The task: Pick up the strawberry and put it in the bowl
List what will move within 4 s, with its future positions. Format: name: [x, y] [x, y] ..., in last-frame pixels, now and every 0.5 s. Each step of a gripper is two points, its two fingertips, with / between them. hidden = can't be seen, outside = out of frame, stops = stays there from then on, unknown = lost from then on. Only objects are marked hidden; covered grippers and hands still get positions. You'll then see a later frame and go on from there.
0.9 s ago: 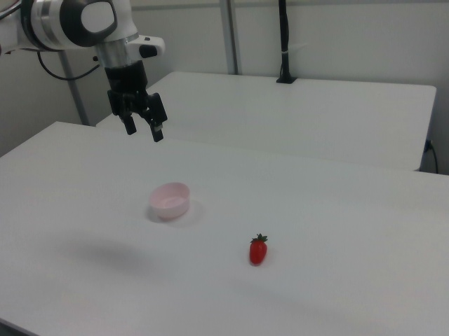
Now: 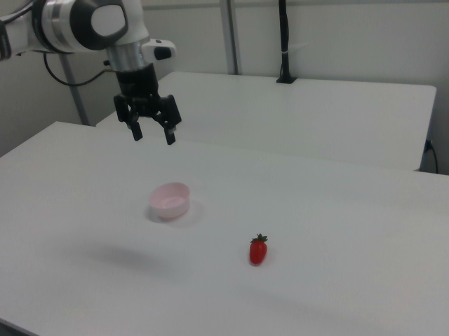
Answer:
red strawberry: [258, 251] [258, 251] [258, 251] [258, 251] [254, 241] [247, 224] [227, 212] [190, 207] [163, 202]
gripper: [170, 143]/[141, 139] [212, 166]/[176, 165] [262, 222]/[227, 218] [277, 251]/[243, 246] [269, 258]/[248, 254] [267, 254]/[252, 251] [225, 198]/[212, 196] [178, 186]/[164, 183] [175, 179]/[150, 172]

